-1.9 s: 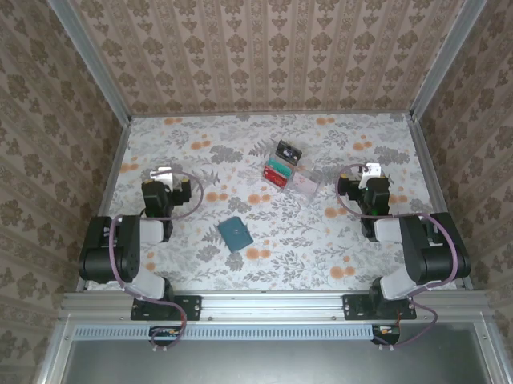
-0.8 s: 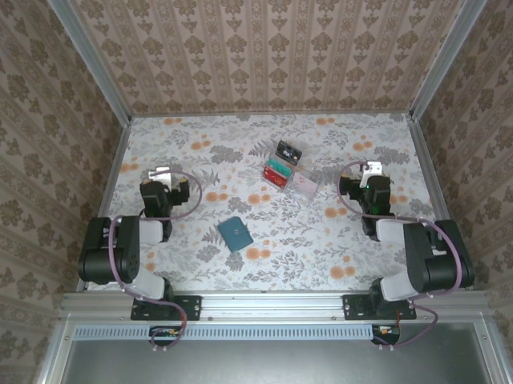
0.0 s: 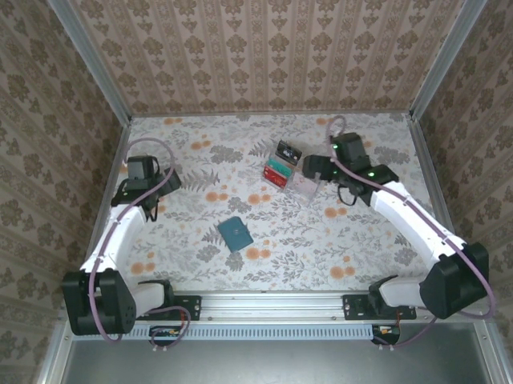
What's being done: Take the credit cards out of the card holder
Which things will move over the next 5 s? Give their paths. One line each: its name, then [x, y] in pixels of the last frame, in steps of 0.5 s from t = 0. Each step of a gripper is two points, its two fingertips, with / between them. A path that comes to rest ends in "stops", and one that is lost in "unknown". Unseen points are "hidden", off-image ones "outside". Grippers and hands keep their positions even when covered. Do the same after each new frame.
teal card holder: [235, 234] [235, 234] [236, 233] [237, 232] [240, 226] [248, 217] [265, 219] [264, 220] [263, 220] [263, 221] [258, 221]
robot's left gripper: [142, 189]/[169, 177] [178, 212]/[199, 198] [213, 238]/[224, 229] [221, 240]/[229, 233] [229, 229]/[233, 225] [238, 217]/[239, 217] [256, 216]/[256, 216] [256, 217]/[256, 217] [255, 217]/[255, 217] [250, 220]/[256, 217] [226, 211]/[247, 199]
robot's right gripper: [309, 165]/[338, 168] [243, 224]/[267, 218] [238, 228]/[253, 225] [242, 230]/[251, 229] [246, 226]/[255, 226] [256, 210]/[265, 210] [264, 214]/[272, 215] [265, 219]/[273, 220] [268, 217]/[274, 217] [283, 216]/[290, 216] [279, 217]/[284, 217]

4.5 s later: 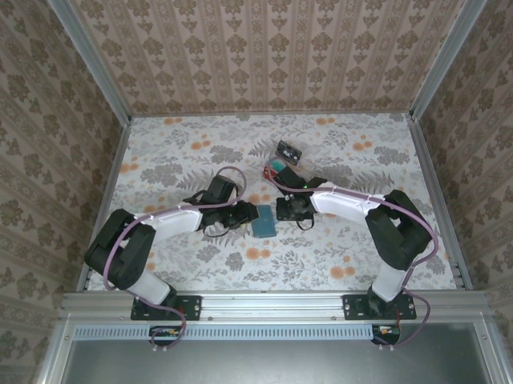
teal card holder: [263, 221] [258, 221] [254, 221] [246, 223] [249, 225] [257, 224] [259, 224] stops
robot's left gripper: [250, 220]/[256, 217] [226, 211]/[247, 198] [198, 211]/[218, 195] [193, 213]/[213, 199] [213, 214]/[229, 201] [233, 215]/[241, 208] [238, 224]/[246, 218] [240, 226]/[247, 220] [239, 226]/[245, 221] [243, 227]/[249, 222] [248, 226]/[255, 221]
robot's right gripper: [282, 216]/[290, 216] [279, 217]/[284, 217] [269, 208]/[270, 208] [254, 210]/[255, 210] [278, 216]/[279, 216] [290, 214]/[290, 214] [290, 216]/[291, 216] [292, 217]/[292, 217] stops

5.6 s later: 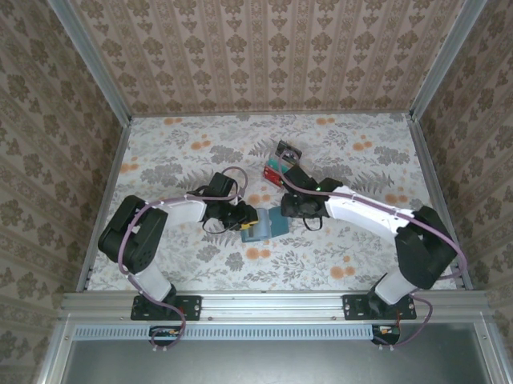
teal card holder: [265, 224] [265, 224] [266, 224] [267, 224] [267, 223] [266, 222] [266, 222] [267, 221] [272, 220] stops
robot's left gripper: [252, 225]/[257, 222] [252, 225]/[255, 223] [252, 225]/[254, 224] [247, 225]/[253, 221] [248, 228]/[254, 224] [248, 225]/[254, 222] [250, 229]/[256, 226] [255, 227]/[260, 224] [258, 224]/[260, 223] [270, 219]/[276, 215] [280, 217]/[289, 212]
robot's right gripper: [287, 209]/[300, 210] [258, 220]/[272, 220] [263, 230]/[273, 229] [266, 230]/[273, 230] [267, 227]/[272, 228] [267, 226]/[272, 227] [267, 226]/[272, 227] [268, 226]/[272, 227] [269, 215]/[277, 217] [287, 203]/[296, 206] [292, 204]/[300, 207]

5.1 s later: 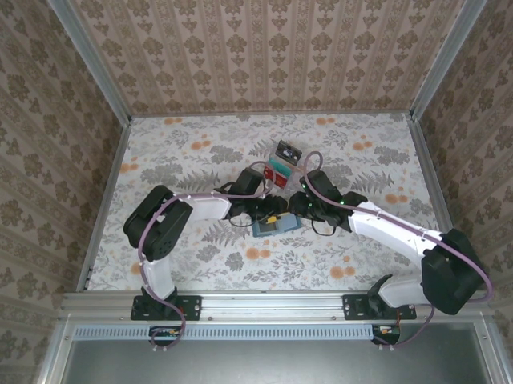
teal card holder: [276, 219] [275, 220] [275, 220] [271, 223] stops
robot's left gripper: [279, 218]/[288, 213] [259, 209]/[265, 205] [241, 221]/[247, 216] [237, 220]/[242, 215] [245, 220]/[251, 216] [249, 223]/[255, 220] [249, 224]/[255, 221] [251, 225]/[258, 221] [256, 225]/[262, 222] [267, 222]/[273, 219] [262, 220]/[273, 214]
robot's right gripper: [292, 205]/[300, 207] [283, 214]/[288, 215] [267, 223]/[276, 223] [255, 230]/[265, 230] [267, 222]/[275, 223] [274, 224]/[282, 225] [274, 224]/[282, 224] [274, 223]/[282, 224] [274, 223]/[282, 223] [280, 205]/[288, 208] [284, 204]/[292, 207]

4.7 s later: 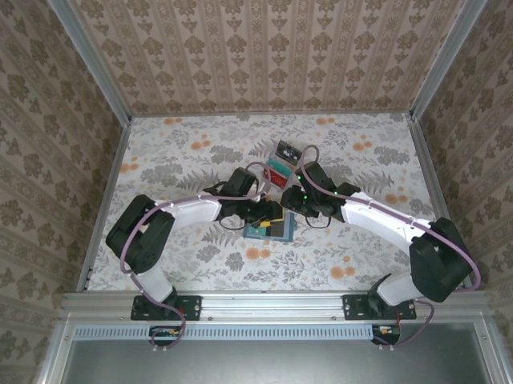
black credit card: [276, 224] [276, 225] [275, 224] [275, 224] [276, 224] [276, 224] [269, 222] [256, 218] [262, 202] [266, 190] [266, 187]
robot's left gripper: [274, 223]/[283, 219] [257, 216]/[267, 211] [262, 221]/[269, 218] [263, 224]/[269, 221] [267, 222]/[272, 219] [268, 222]/[270, 221] [264, 221]/[264, 221] [251, 215]/[251, 215] [253, 195]/[254, 195] [256, 189]/[256, 189] [257, 186]/[257, 186]
robot's right gripper: [284, 202]/[293, 206] [281, 213]/[287, 215] [282, 223]/[288, 225] [282, 223]/[286, 224] [282, 223]/[286, 224] [282, 223]/[286, 224] [282, 223]/[286, 224] [282, 209]/[290, 210] [269, 194]/[285, 202] [267, 178]/[274, 188] [267, 181]/[270, 186]

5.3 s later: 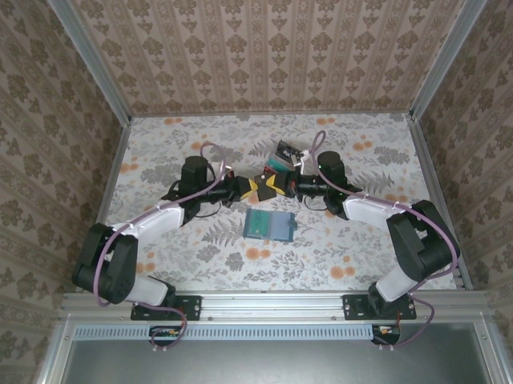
black credit card: [265, 186] [287, 176] [290, 164] [287, 152] [287, 148] [289, 150] stops
robot's left gripper: [255, 188]/[255, 188] [223, 209]/[242, 196] [209, 203]/[232, 192] [207, 205]/[231, 195] [209, 206]/[232, 195] [212, 208]/[234, 197] [216, 207]/[237, 196] [213, 210]/[235, 199] [209, 210]/[232, 201] [229, 212]/[244, 209] [243, 217]/[249, 215]
robot's right gripper: [268, 183]/[268, 184] [287, 175]/[288, 175] [293, 149]/[293, 149] [284, 143]/[285, 143] [285, 142]/[285, 142] [288, 150]/[289, 149] [285, 148]/[289, 143] [288, 154]/[301, 146] [284, 194]/[300, 197] [262, 218]/[272, 222] [265, 223]/[270, 225]

